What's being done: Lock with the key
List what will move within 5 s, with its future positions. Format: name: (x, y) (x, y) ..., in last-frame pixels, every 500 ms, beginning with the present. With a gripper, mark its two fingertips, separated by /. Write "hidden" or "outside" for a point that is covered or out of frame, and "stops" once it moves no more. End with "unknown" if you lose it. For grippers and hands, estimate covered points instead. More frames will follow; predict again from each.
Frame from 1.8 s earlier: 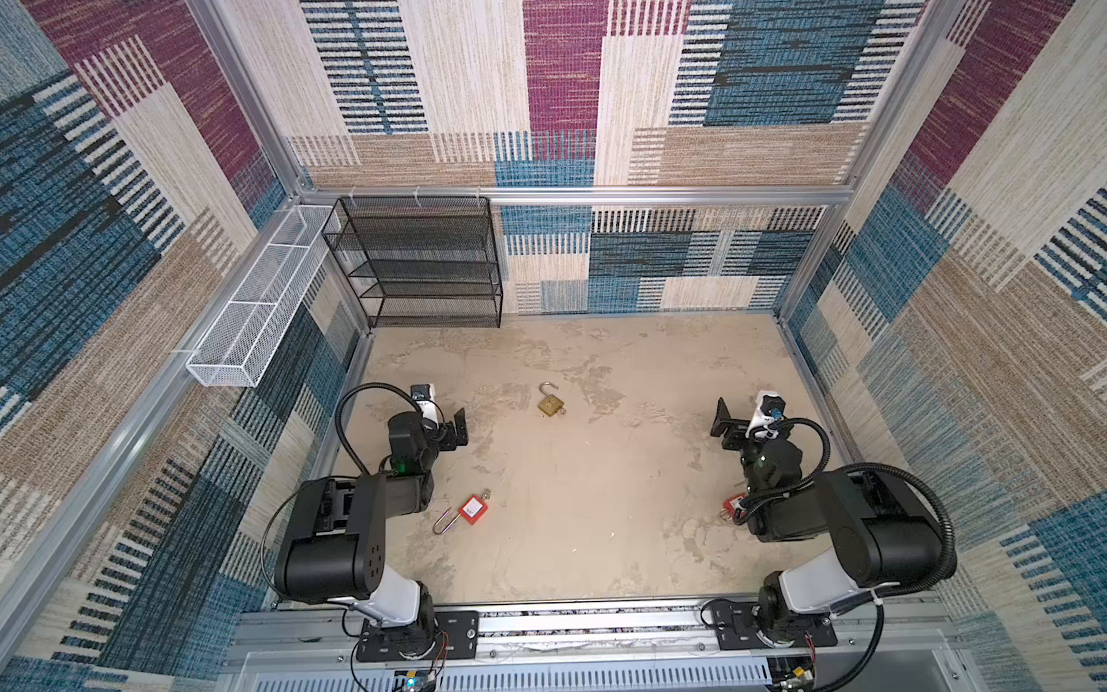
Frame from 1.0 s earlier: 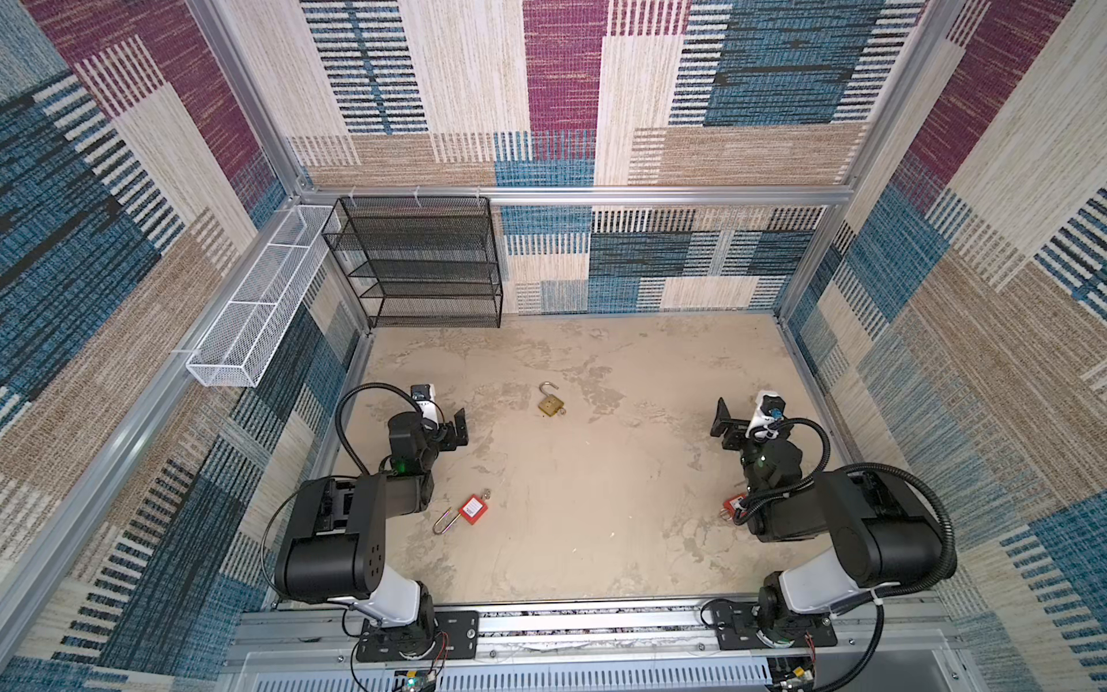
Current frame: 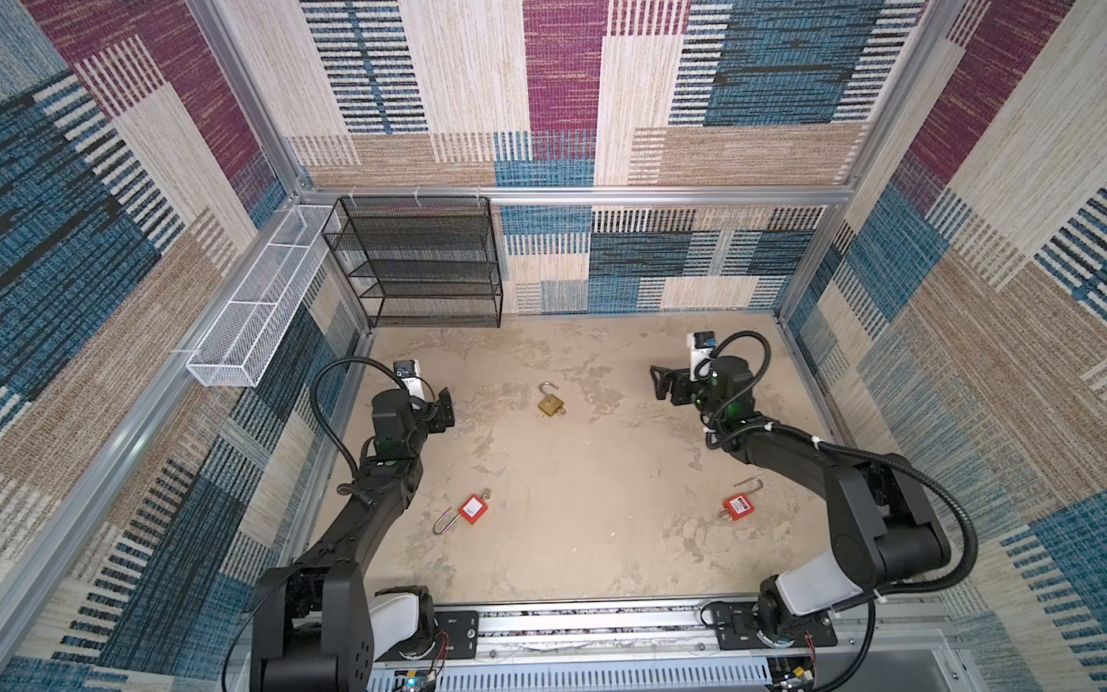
brass padlock: (550, 401) (550, 401) (550, 401) (550, 401) hidden hidden (562, 403) (574, 405) stops
robot's left gripper: (406, 395)/(445, 391) (423, 428)/(458, 419) (442, 438)/(473, 427) (454, 439)/(482, 427) (458, 437)/(485, 423) (469, 433)/(492, 416) (507, 419)/(524, 403) (546, 407)/(560, 396) (567, 412)/(578, 405) stops
robot's right gripper: (653, 368)/(690, 364) (559, 394)/(583, 379) (540, 406)/(559, 390) (539, 408)/(556, 393) (542, 408)/(557, 395) (552, 415)/(565, 402) (555, 416)/(567, 400) (566, 423)/(577, 402) stops

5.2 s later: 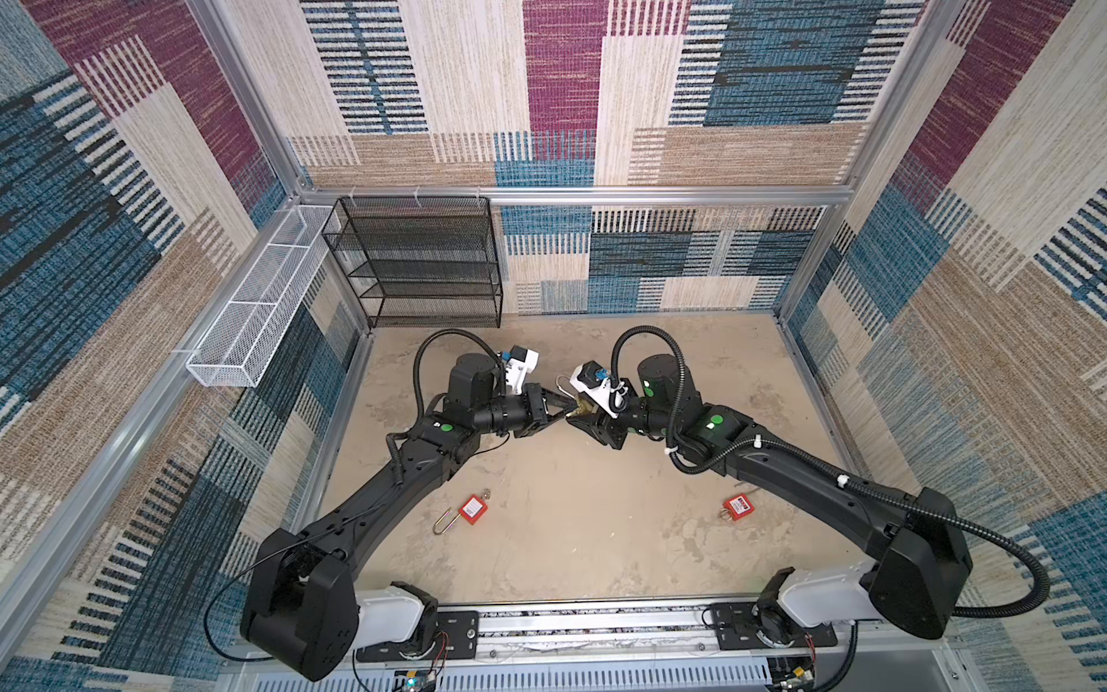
brass padlock: (578, 403) (568, 408) (564, 397) (565, 349) (569, 320) (569, 320) (569, 322) (567, 323) (571, 326) (578, 330) (574, 350)
small silver key: hidden hidden hidden (586, 358) (593, 329) (592, 329) hidden hidden hidden hidden hidden
robot's left gripper: (574, 407)/(576, 405) (573, 407)/(575, 405) (569, 403)/(571, 401) (575, 334)/(576, 334) (576, 318)/(576, 319) (576, 317)/(576, 320) (577, 321)/(578, 323) (575, 325)/(576, 327) (575, 326)/(576, 333) (530, 319)/(530, 322) (525, 328)/(529, 330)
robot's right gripper: (567, 420)/(577, 398) (560, 422)/(568, 399) (562, 426)/(579, 381) (612, 367)/(626, 339) (607, 346)/(610, 332) (593, 337)/(593, 328) (580, 337)/(580, 331) (576, 337)/(576, 334) (577, 343)/(576, 340) (589, 340)/(589, 337) (585, 359)/(586, 355)

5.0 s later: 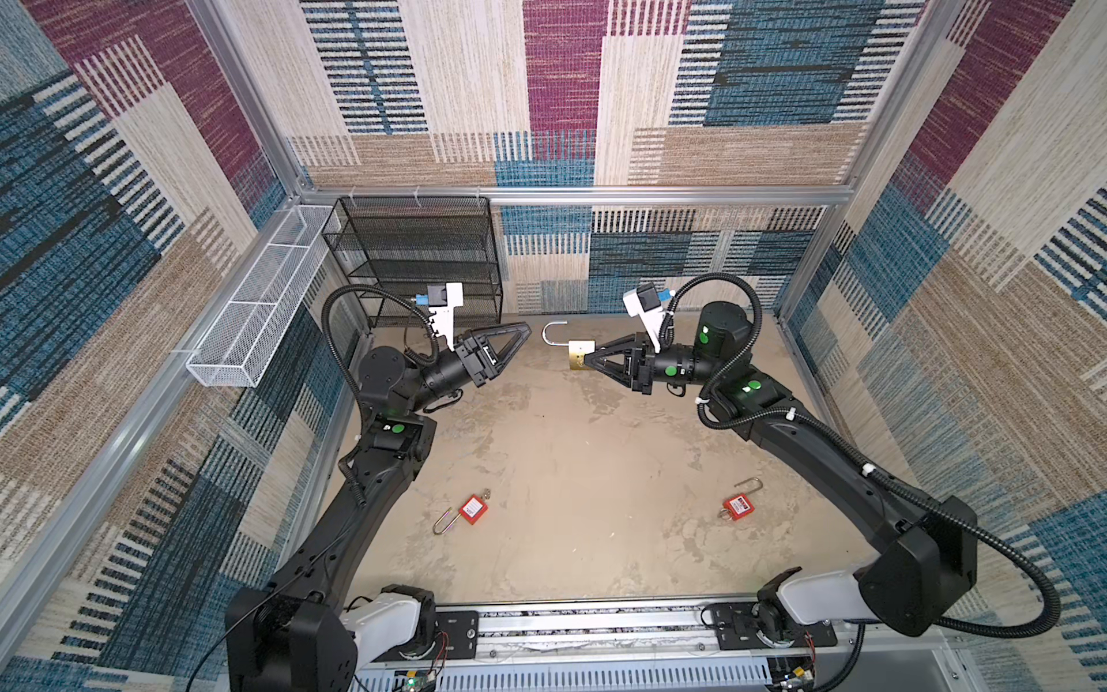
robot's right gripper: (585, 358)/(587, 354) (577, 367)/(577, 362) (577, 371)/(577, 366) (578, 369)/(578, 364) (576, 369)/(576, 364) (573, 369)/(573, 363) (575, 355)/(574, 350) (585, 352)/(584, 347) (587, 343)/(585, 338) (587, 337)/(585, 332) (586, 334)/(584, 330)

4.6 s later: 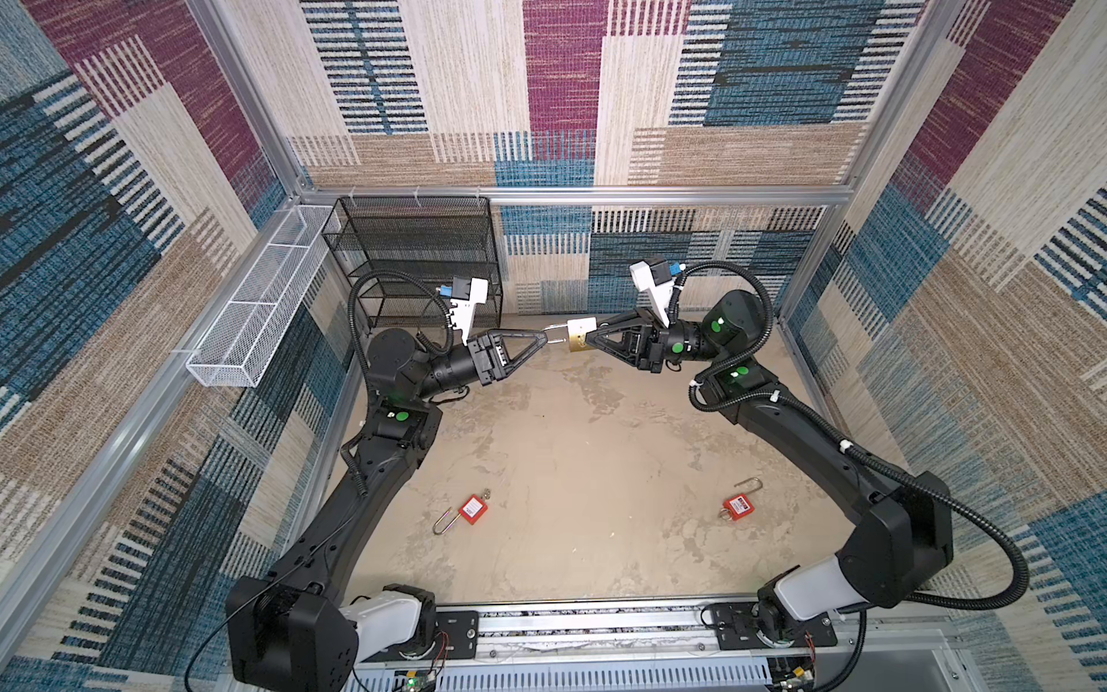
robot's left gripper: (543, 335)/(545, 336) (544, 334)/(544, 334) (544, 337)/(545, 338) (549, 333)/(549, 334) (552, 329)/(552, 329) (549, 330)/(549, 330) (550, 336)/(550, 336) (554, 332)/(555, 333) (558, 332)/(559, 333) (559, 339)/(559, 339) (564, 343)/(566, 350)

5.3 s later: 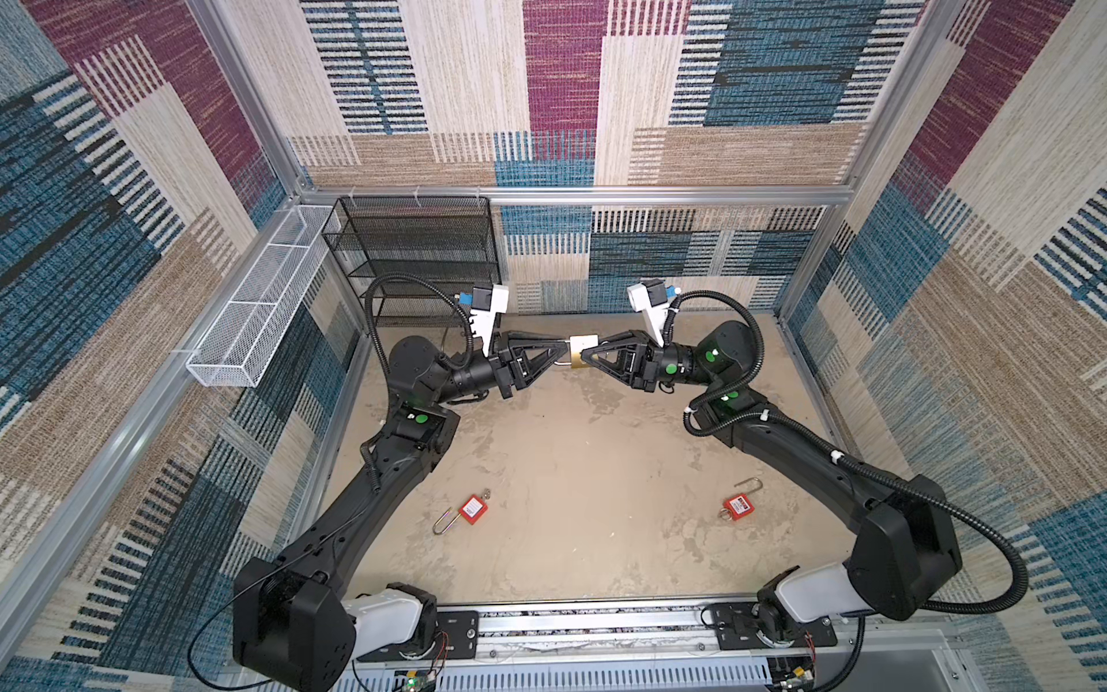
brass padlock: (576, 351) (576, 341) (576, 339) (574, 341) (572, 342) (567, 342) (560, 348) (558, 385) (555, 422) (554, 444) (558, 458)
small silver key: hidden hidden (600, 337) (598, 339) (597, 340) (598, 340) (606, 338) (628, 343) (650, 348) (660, 361) (664, 366)
robot's left gripper: (564, 342)/(566, 346) (564, 341)/(564, 341) (561, 338)/(562, 338) (560, 339)/(560, 340) (559, 340)/(560, 341) (558, 341)/(558, 342) (547, 339)/(547, 339) (548, 357)/(549, 357) (554, 417)/(555, 418) (552, 440)/(553, 441) (562, 452)/(562, 454)
robot's right gripper: (583, 353)/(582, 349) (583, 344)/(581, 340) (588, 355)/(584, 341) (603, 347)/(599, 334) (600, 340)/(598, 333) (602, 343)/(602, 342) (613, 338)/(613, 337) (633, 340)/(633, 340) (652, 348)/(652, 348) (666, 363)/(666, 362) (669, 368)/(670, 368)

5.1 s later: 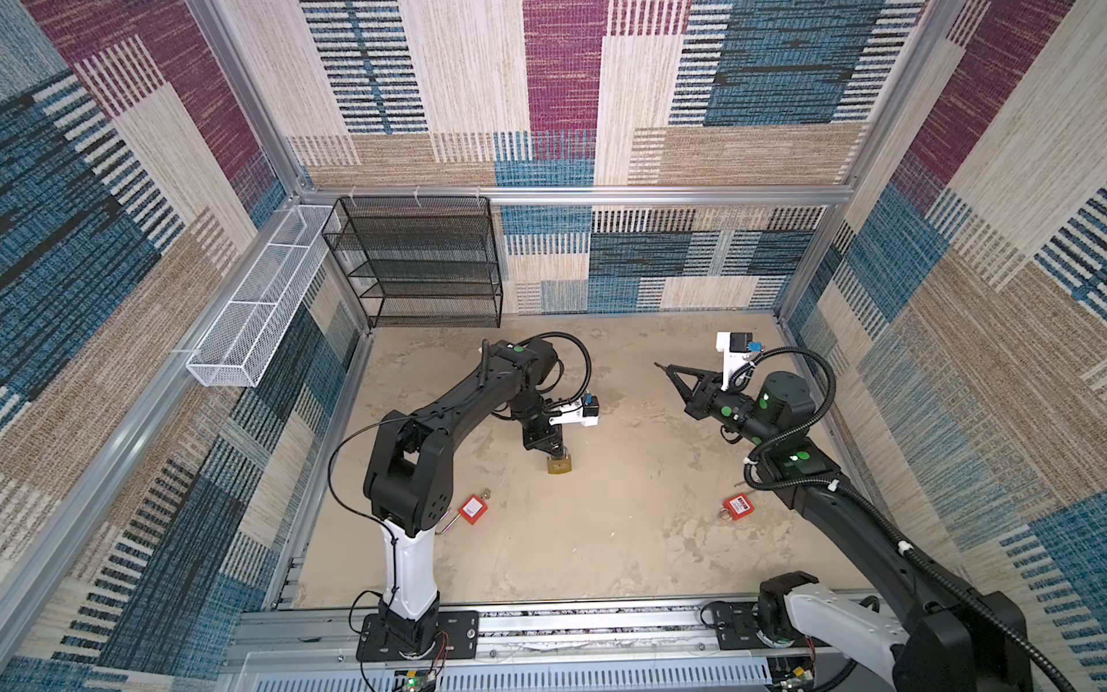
robot's left gripper: (560, 454)/(560, 455) (554, 452)/(554, 454) (553, 448)/(553, 449) (553, 443)/(553, 444) (554, 436)/(554, 440) (550, 435)/(551, 438) (545, 432)/(548, 439) stops

